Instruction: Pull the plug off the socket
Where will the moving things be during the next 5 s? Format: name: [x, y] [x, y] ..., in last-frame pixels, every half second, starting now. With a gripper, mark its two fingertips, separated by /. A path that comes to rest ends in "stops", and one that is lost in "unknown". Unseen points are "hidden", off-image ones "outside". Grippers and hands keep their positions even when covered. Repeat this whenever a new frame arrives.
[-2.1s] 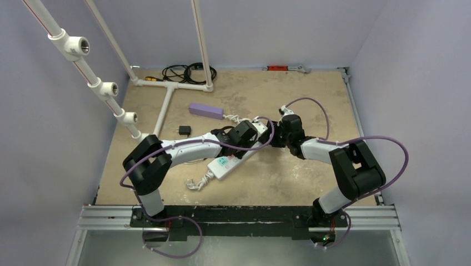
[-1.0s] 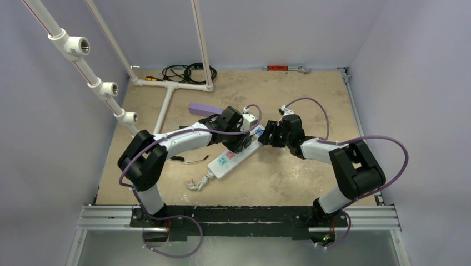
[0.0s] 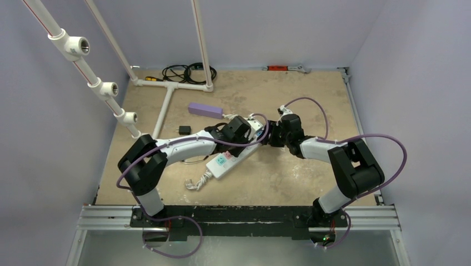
robot's left gripper: [237, 148]/[240, 151] [236, 147]/[239, 149] [235, 146]/[238, 149] [234, 146]/[237, 149] [233, 146]/[236, 149] [232, 146]/[235, 148] [231, 145]/[234, 148] [230, 145]/[233, 148] [229, 144]/[232, 146] [216, 131]/[220, 133] [190, 126]/[194, 127]

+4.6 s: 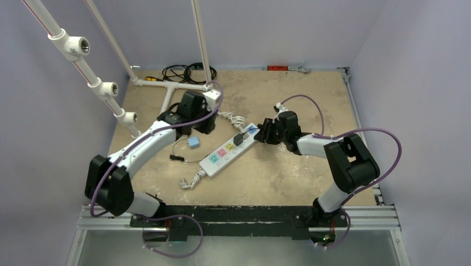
robot's left gripper: [211, 126]/[215, 128] [187, 126]/[191, 127] [183, 136]/[187, 137] [178, 135]/[193, 139] [186, 119]/[206, 126] [237, 124]/[252, 137] [235, 136]/[247, 147] [237, 141]/[243, 146] [239, 141]/[242, 143] stops

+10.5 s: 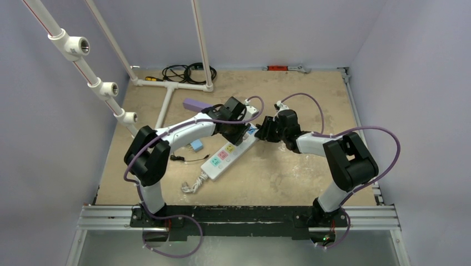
white power strip: [230, 151] [230, 151] [230, 151] [230, 151] [230, 151] [231, 152] [232, 153] [232, 153] [232, 153] [236, 152] [243, 151]
purple power strip: [200, 107] [200, 107] [200, 107] [200, 107] [200, 107] [202, 108] [202, 109] [202, 109] [203, 109] [208, 111] [214, 112]
black plug with thin cable: [237, 139] [236, 135] [207, 121] [192, 124] [189, 128] [189, 130] [189, 132] hidden hidden hidden [191, 130]
square black adapter: hidden hidden [185, 130] [181, 131] [174, 131] [173, 132] [173, 132] hidden hidden hidden [173, 132]
robot's left gripper: [237, 141]/[240, 143] [236, 137]/[240, 139] [207, 114]/[211, 116] [186, 128]/[190, 129] [182, 131]/[187, 133] [179, 128]/[195, 135] [202, 124]/[218, 131] [209, 130]/[223, 137] [211, 130]/[226, 137] [224, 138]/[237, 148] [229, 147]/[239, 160]
robot's right gripper: [257, 134]/[263, 135] [257, 134]/[263, 135] [257, 134]/[263, 135] [257, 134]/[263, 135] [257, 134]/[263, 135] [257, 134]/[263, 135] [262, 136]/[271, 137] [240, 131]/[252, 127] [241, 135]/[250, 131] [246, 132]/[246, 132] [257, 132]/[259, 132]

